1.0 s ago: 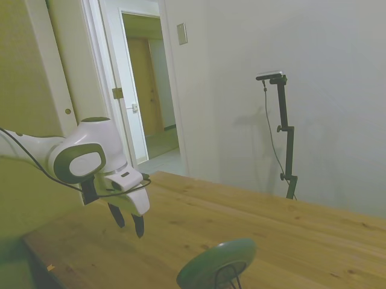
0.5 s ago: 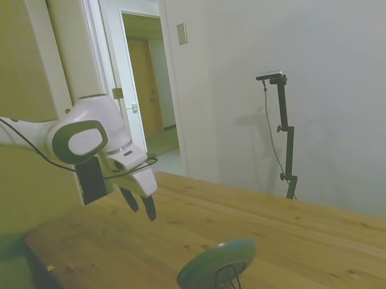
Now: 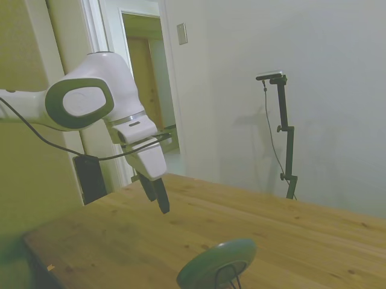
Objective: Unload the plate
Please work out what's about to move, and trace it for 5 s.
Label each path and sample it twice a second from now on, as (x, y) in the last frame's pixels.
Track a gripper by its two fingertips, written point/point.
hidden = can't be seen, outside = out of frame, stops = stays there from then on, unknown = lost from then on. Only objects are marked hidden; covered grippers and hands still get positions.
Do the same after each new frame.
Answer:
gripper: (165, 210)/(153, 199) (188, 223)/(174, 211) (202, 227)/(185, 222) (217, 222)/(196, 222) (210, 228)/(190, 229) (238, 237)/(216, 236) (248, 244)/(225, 242) (253, 258)/(230, 251) (253, 257)/(233, 252) (245, 258)/(237, 255) (243, 254)/(241, 253)

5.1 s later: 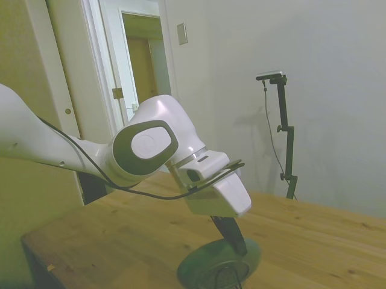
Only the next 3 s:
green plate: (219, 264) (225, 241) (238, 217) (251, 215) (261, 223) (266, 228) (264, 228)
gripper: (243, 253)/(243, 253) (250, 231)/(250, 231) (257, 192)/(257, 192) (269, 190)/(268, 190) (280, 214)/(280, 214) (285, 245)/(285, 245) (265, 210)/(265, 210)

